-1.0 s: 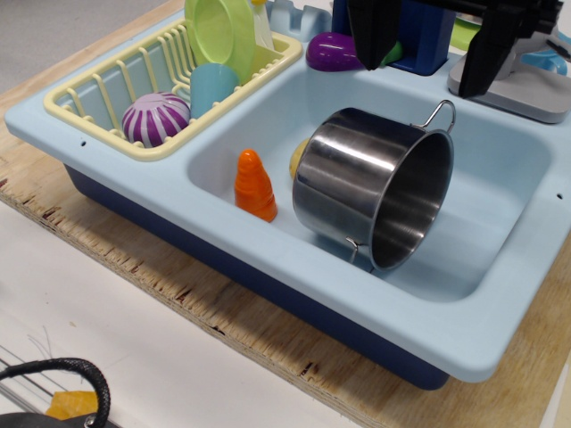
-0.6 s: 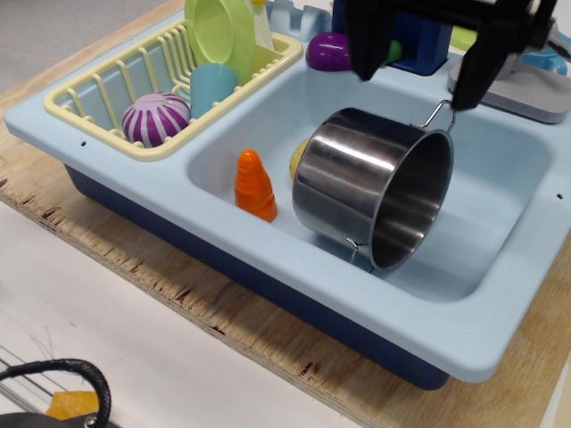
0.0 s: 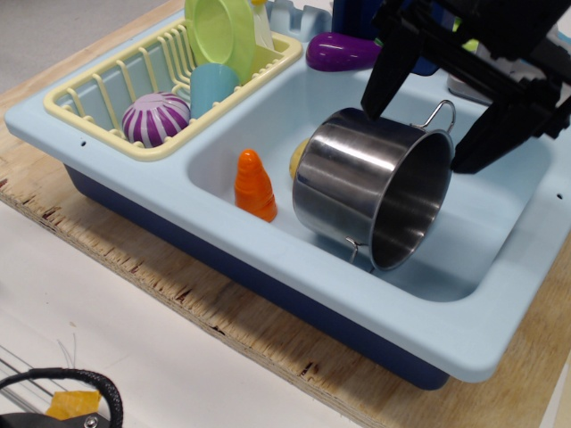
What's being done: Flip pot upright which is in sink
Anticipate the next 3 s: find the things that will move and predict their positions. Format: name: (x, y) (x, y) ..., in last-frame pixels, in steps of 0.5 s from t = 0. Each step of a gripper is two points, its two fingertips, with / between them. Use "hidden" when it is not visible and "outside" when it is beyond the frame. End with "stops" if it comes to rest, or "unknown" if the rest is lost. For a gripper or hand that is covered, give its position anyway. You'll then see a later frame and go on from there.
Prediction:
stainless steel pot: (373, 186) (376, 184) (392, 174) (428, 165) (456, 164) (433, 182) (402, 205)
black robot gripper: (371, 119)/(457, 170) (360, 144)/(439, 194) (333, 152)/(410, 198) (347, 161)/(397, 194) (363, 160)/(392, 176) (343, 158)/(380, 170) (317, 154)/(375, 169)

